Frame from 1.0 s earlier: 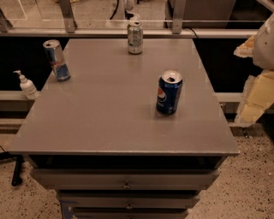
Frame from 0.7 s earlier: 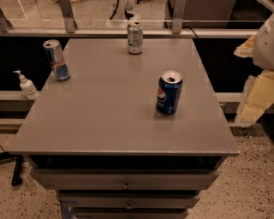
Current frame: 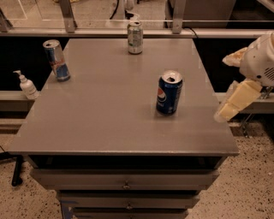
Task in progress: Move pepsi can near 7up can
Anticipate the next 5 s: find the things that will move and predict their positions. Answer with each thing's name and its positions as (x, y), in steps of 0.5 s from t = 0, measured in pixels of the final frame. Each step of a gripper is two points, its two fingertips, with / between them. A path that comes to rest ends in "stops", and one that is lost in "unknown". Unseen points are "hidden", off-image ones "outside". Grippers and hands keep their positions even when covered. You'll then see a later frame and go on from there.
blue pepsi can: (169, 93) (169, 93) (169, 93) (169, 93) (169, 92) (169, 84) (178, 65) (176, 63) (174, 53) (167, 34) (161, 26)
white gripper with cream fingers: (216, 118)/(223, 60) (202, 113)/(215, 64) (187, 112)/(202, 71) (173, 110)/(187, 76) (161, 102)/(172, 83) (161, 93)/(172, 76) (169, 75)/(180, 56) (167, 73)/(179, 53) (165, 62)/(177, 44) (159, 43)/(170, 26) (155, 36)/(163, 19)

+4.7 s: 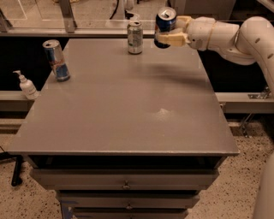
blue pepsi can: (164, 28) (160, 25) (156, 27) (152, 33) (147, 38) (147, 39) (148, 39) (149, 39) (150, 41) stops
white gripper with cream fingers: (157, 38)/(167, 21) (153, 35)/(161, 18) (150, 37)/(157, 20) (146, 40)/(153, 25) (141, 44)/(148, 30) (141, 45)/(148, 32) (141, 44)/(149, 33) (142, 44)/(150, 34) (142, 48)/(151, 33) (145, 52)/(159, 30) (157, 50)/(177, 25)

